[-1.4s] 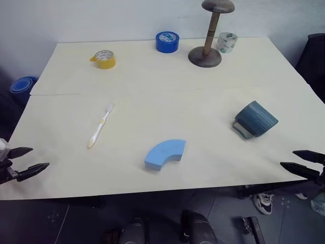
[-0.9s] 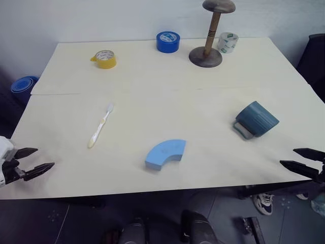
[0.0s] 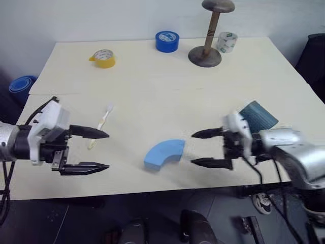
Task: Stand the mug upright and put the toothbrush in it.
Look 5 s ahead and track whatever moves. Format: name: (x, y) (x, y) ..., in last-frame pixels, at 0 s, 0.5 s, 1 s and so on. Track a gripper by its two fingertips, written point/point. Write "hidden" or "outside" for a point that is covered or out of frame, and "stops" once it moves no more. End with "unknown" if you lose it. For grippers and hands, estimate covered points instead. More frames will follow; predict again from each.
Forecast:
light blue curved block: (165, 153) (164, 153) (181, 141) (283, 130) (308, 137) (309, 141) (311, 143) (309, 142) (305, 140) (302, 138) (298, 136)
teal mug: (256, 120) (256, 120) (258, 120) (258, 120) (258, 120) (260, 121) (262, 122) (261, 120) (213, 114) (164, 112) (168, 117)
white and yellow toothbrush: (101, 126) (99, 126) (101, 125) (102, 125) (103, 125) (103, 124) (105, 123) (103, 123) (101, 125) (97, 127) (95, 128)
left gripper: (110, 136)/(110, 166) (118, 134)/(118, 164) (126, 128)/(125, 159) (147, 123)/(144, 153) (154, 120)/(150, 150) (154, 120)/(151, 149) (154, 119)/(152, 149) (155, 118)/(153, 148) (137, 107)/(141, 134) (110, 97)/(121, 121) (114, 99)/(123, 125)
right gripper: (191, 136)/(190, 161) (174, 139)/(173, 161) (194, 132)/(188, 147) (295, 130)/(288, 138) (314, 139)/(303, 145) (262, 130)/(253, 137) (244, 126)/(237, 132) (243, 123)/(238, 128) (197, 115)/(193, 118) (151, 112)/(147, 115) (161, 127)/(151, 132)

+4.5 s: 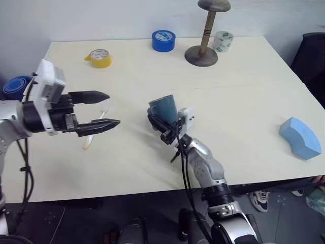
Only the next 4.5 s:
light blue curved block: (302, 138) (298, 136) (302, 138) (310, 144) (312, 145) (311, 144) hidden hidden hidden hidden
teal mug: (164, 112) (168, 117) (175, 119) (182, 119) (184, 118) (184, 118) (188, 118) stops
white and yellow toothbrush: (97, 127) (95, 128) (98, 126) (104, 123) (106, 122) (113, 114) (150, 70) (192, 61) (206, 93) (201, 112)
left gripper: (110, 97)/(121, 121) (114, 99)/(123, 125) (123, 112)/(127, 138) (112, 124)/(118, 132) (110, 124)/(116, 125) (119, 108)/(121, 110) (154, 62)/(157, 64) (195, 52)/(198, 55) (207, 68)/(214, 74) (193, 66)/(205, 76)
right gripper: (151, 112)/(147, 115) (161, 127)/(151, 132) (181, 147)/(171, 161) (205, 125)/(196, 148) (215, 117)/(206, 144) (220, 118)/(210, 142) (241, 116)/(225, 135) (255, 115)/(234, 132) (259, 114)/(236, 130) (258, 113)/(237, 128)

